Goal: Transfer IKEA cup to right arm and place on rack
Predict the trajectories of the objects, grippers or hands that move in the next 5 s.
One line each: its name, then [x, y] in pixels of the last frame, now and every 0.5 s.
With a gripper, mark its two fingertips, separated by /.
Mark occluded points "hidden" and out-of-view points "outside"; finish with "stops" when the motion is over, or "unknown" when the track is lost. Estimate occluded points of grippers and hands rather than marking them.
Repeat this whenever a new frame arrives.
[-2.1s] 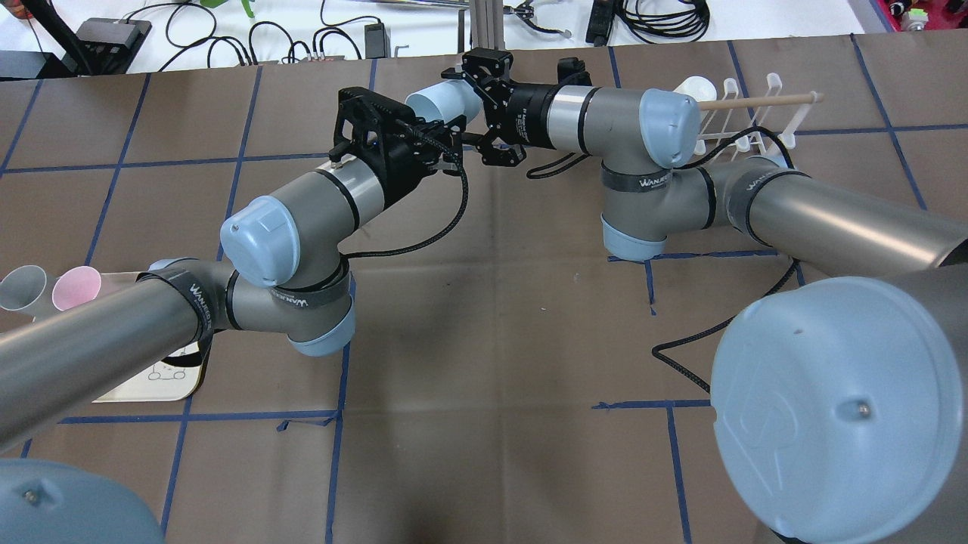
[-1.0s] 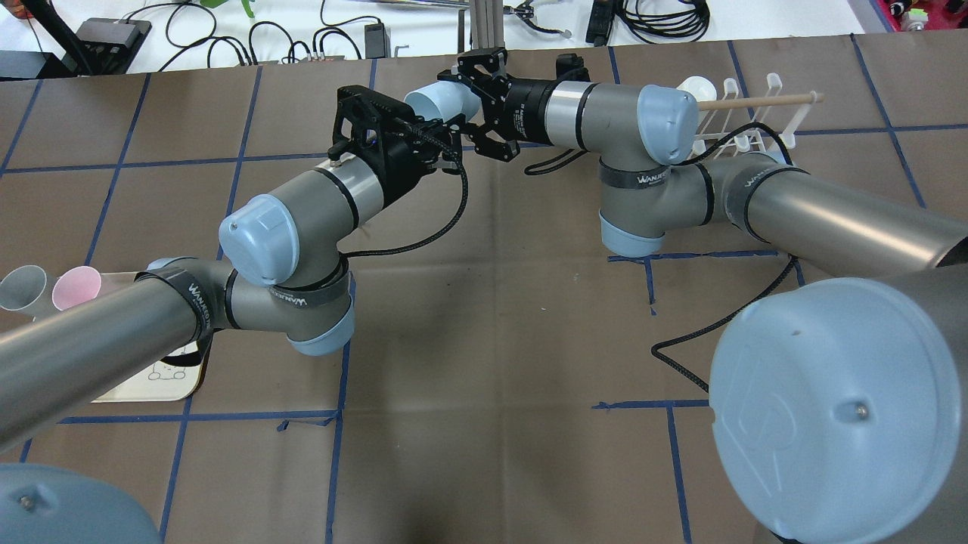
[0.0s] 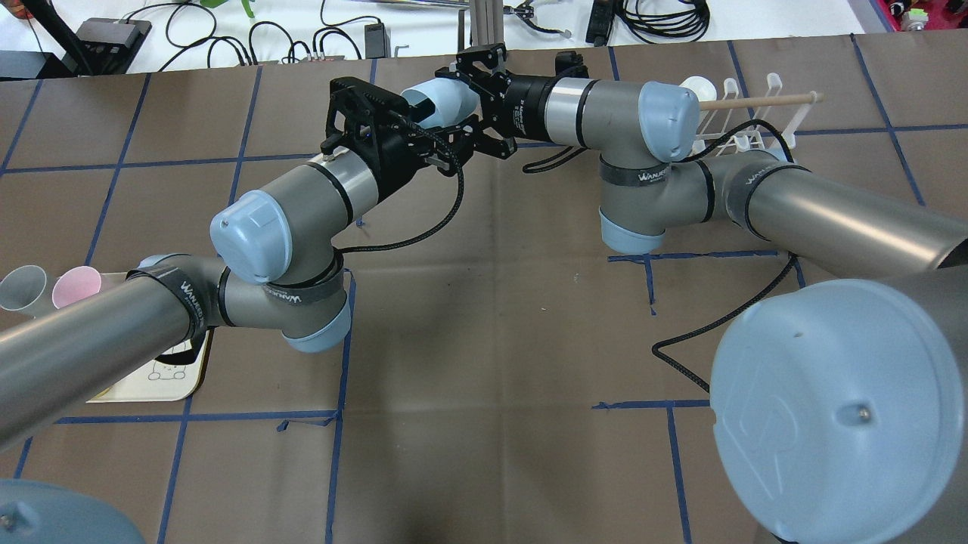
light blue cup: [442, 103] [444, 100] [466, 78] [503, 42] [537, 29] [639, 18] [711, 12] [778, 7] [804, 7] [803, 14] [795, 30]
robot's left gripper: [441, 104]/[472, 116] [412, 106]/[467, 127] [354, 125]/[412, 140] [301, 139]/[359, 142] [244, 161]/[308, 153] [213, 178]/[284, 166] [223, 185]/[298, 176] [223, 177]/[297, 168] [221, 168]/[295, 158] [221, 171]/[296, 161] [222, 176]/[297, 166]
robot's right gripper: [441, 75]/[449, 120] [443, 74]/[451, 118] [460, 45]/[466, 91] [502, 4]/[514, 46] outside/[581, 11] outside outside [752, 5]/outside [781, 7]/[827, 2] [779, 9]/[822, 7] [769, 25]/[811, 25]

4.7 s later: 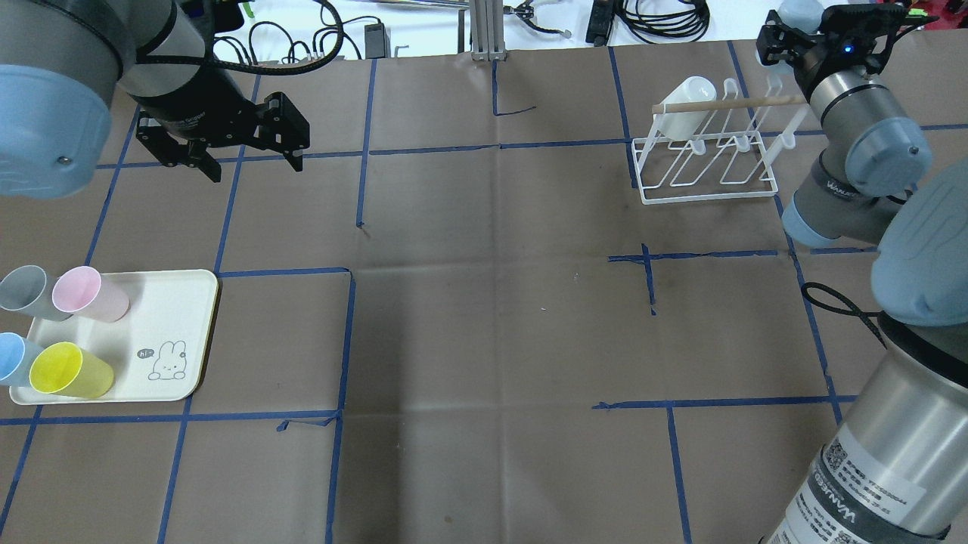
light blue cup: [800, 18] [792, 36] [788, 45] [778, 65] [768, 84] [759, 100] [759, 100] [759, 100] hidden hidden hidden
robot's right gripper: [775, 13]/[818, 12] [766, 32]/[807, 31] [763, 42]/[804, 42] [759, 40]/[816, 40] outside outside outside/[805, 7] [674, 80]/[740, 88] [675, 150]/[751, 153] [681, 176]/[766, 174] [667, 182]/[750, 183]

